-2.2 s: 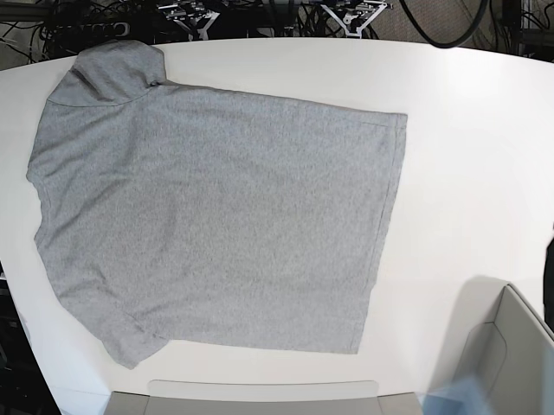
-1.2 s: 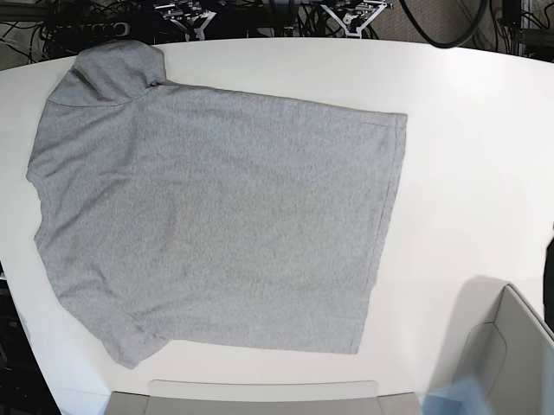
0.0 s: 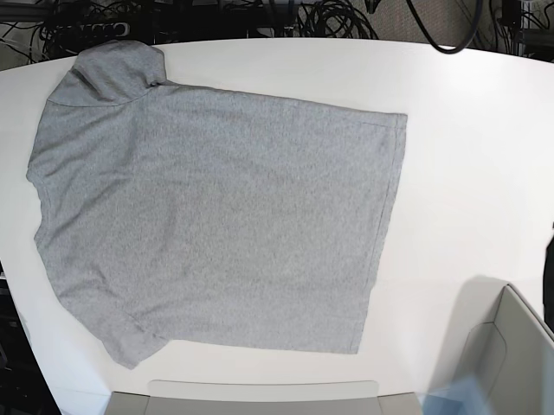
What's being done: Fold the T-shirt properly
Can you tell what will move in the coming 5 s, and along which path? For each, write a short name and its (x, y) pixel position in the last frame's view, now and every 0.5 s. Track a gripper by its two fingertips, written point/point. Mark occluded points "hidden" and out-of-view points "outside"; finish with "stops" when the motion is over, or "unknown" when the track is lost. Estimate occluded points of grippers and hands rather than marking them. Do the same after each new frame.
robot's left gripper: outside (394, 12)/(389, 11) (397, 51)/(390, 50) (396, 51)/(389, 50) (396, 51)/(389, 50) (396, 51)/(389, 50) (394, 51)/(386, 50) (373, 52)/(366, 51) (375, 55)/(368, 54) (377, 57)/(370, 56) (385, 66)/(378, 65)
robot's right gripper: outside (143, 12)/(135, 13) (83, 57)/(68, 53) (65, 90)/(53, 85) (42, 85)/(30, 76) (49, 89)/(37, 79) (47, 93)/(34, 82) (25, 146)/(10, 134) (34, 86)/(20, 76) (19, 135)/(4, 124) (33, 170)/(15, 161)

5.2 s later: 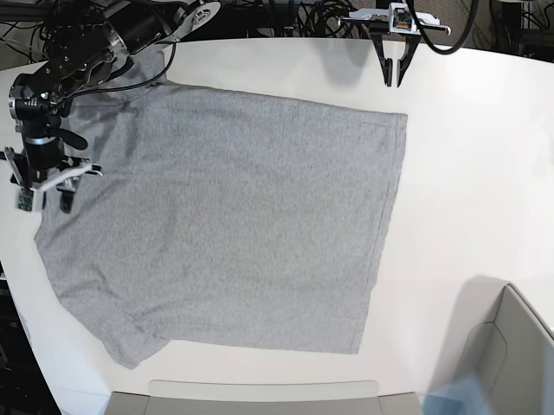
robot's left gripper: (386, 66)/(379, 65) (391, 67)/(383, 66) (389, 56)/(382, 54) (389, 54)/(382, 53) (399, 63)/(392, 61) (402, 69)/(396, 68) (408, 73)/(401, 72) (411, 76)/(405, 74) (412, 81)/(405, 79) (411, 81)/(405, 79) (404, 91)/(397, 89)
robot's right gripper: (62, 206)/(41, 200) (171, 230)/(147, 225) (174, 104)/(157, 98) (150, 61)/(138, 53) (145, 34)/(138, 24) (131, 46)/(124, 35) (139, 44)/(133, 33) (130, 50)/(125, 39) (123, 66)/(118, 55) (77, 47)/(72, 36) (53, 79)/(44, 68)

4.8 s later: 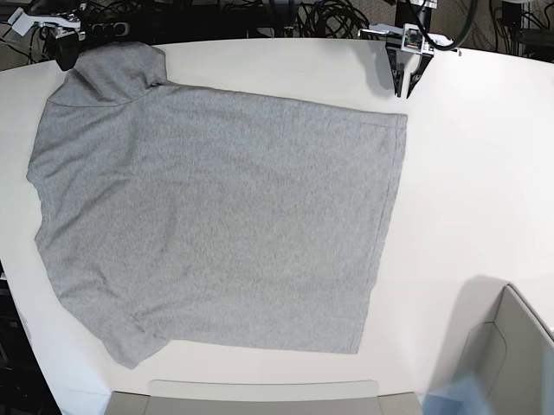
grey T-shirt: (208, 209) (208, 209) (208, 209) (208, 209) (209, 210) (209, 210) (208, 210) (208, 209) (210, 208) (209, 218) (210, 229)
robot's left gripper: (402, 82)/(395, 80) (403, 98)/(396, 97) (397, 101)/(390, 99) (391, 99)/(384, 97) (384, 97)/(377, 95) (392, 98)/(377, 97) (394, 109)/(380, 113) (375, 118)/(375, 119) (396, 110)/(395, 111) (387, 133)/(386, 134) (396, 158)/(395, 159)
robot's right gripper: (64, 67)/(57, 56) (67, 85)/(55, 75) (76, 87)/(64, 78) (77, 78)/(65, 69) (95, 89)/(91, 87) (95, 90)/(93, 89) (94, 89)/(93, 89) (89, 88)/(88, 88) (64, 113)/(63, 112) (45, 140)/(44, 140) (51, 161)/(50, 160)

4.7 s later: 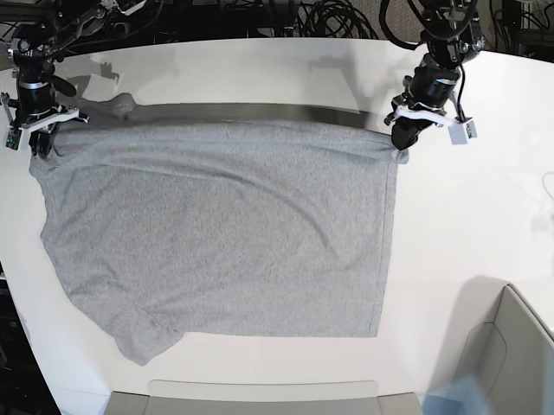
grey T-shirt: (208, 222) (210, 233) (211, 242) (212, 249) stops
robot's left gripper: (388, 141)/(387, 142) (394, 173)/(394, 174) (394, 205)/(394, 205) (390, 232)/(389, 233) (387, 253)/(387, 253) (386, 257)/(385, 258) (400, 255)/(394, 264) (404, 202)/(393, 213) (397, 182)/(385, 192) (411, 180)/(397, 188) (405, 184)/(392, 192)
robot's right gripper: (40, 149)/(39, 148) (71, 164)/(69, 163) (58, 190)/(57, 190) (60, 217)/(59, 217) (81, 244)/(79, 244) (86, 246)/(85, 246) (63, 260)/(45, 257) (60, 202)/(42, 199) (55, 196)/(38, 192) stops

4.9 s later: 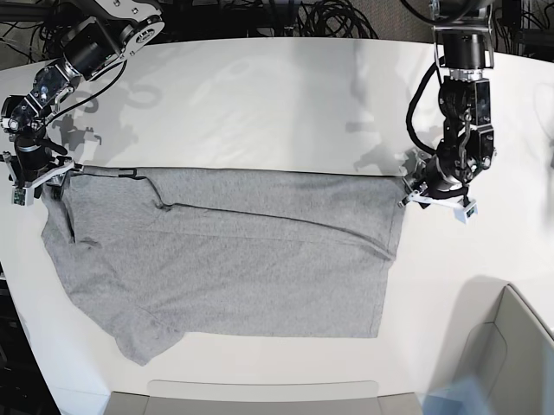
grey T-shirt: (214, 252) (218, 250) (223, 243) (229, 235) (224, 229) (218, 210) (224, 187) (228, 169) stops
robot's left gripper: (413, 182)/(399, 191) (377, 180)/(365, 186) (387, 146)/(386, 147) (386, 132)/(384, 133) (386, 132)/(384, 132) (390, 93)/(388, 94) (405, 67)/(403, 68) (417, 63)/(400, 69) (429, 114)/(428, 115) (424, 135)/(424, 136) (417, 134)/(416, 135)
robot's right gripper: (56, 197)/(38, 193) (57, 197)/(48, 196) (60, 171)/(60, 171) (66, 174)/(66, 174) (71, 185)/(71, 185) (42, 140)/(42, 140) (58, 122)/(58, 122) (51, 129)/(37, 126) (21, 210)/(5, 202) (145, 251)/(128, 254) (103, 239)/(89, 238)

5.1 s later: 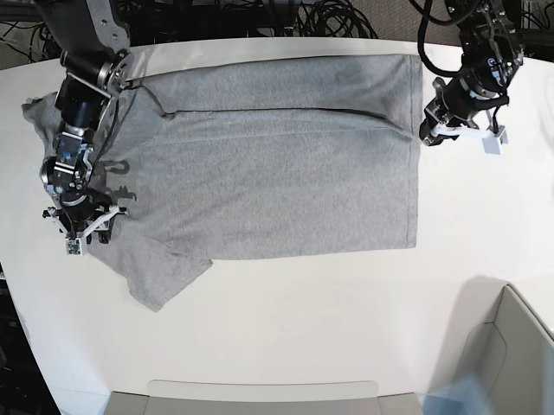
robot's left gripper: (417, 136)/(417, 136) (418, 154)/(418, 154) (418, 153)/(418, 153) (389, 147)/(389, 148) (393, 153)/(392, 153) (398, 178)/(393, 181) (427, 229)/(414, 237) (415, 230)/(402, 236) (392, 228)/(382, 230) (398, 236)/(397, 236) (402, 232)/(401, 232)
robot's right gripper: (106, 233)/(91, 233) (104, 204)/(88, 206) (101, 261)/(76, 264) (116, 240)/(94, 240) (136, 245)/(117, 240) (157, 246)/(139, 242) (141, 244)/(122, 241) (141, 244)/(122, 241) (139, 244)/(133, 244) (134, 273)/(132, 273) (100, 270)/(99, 270)

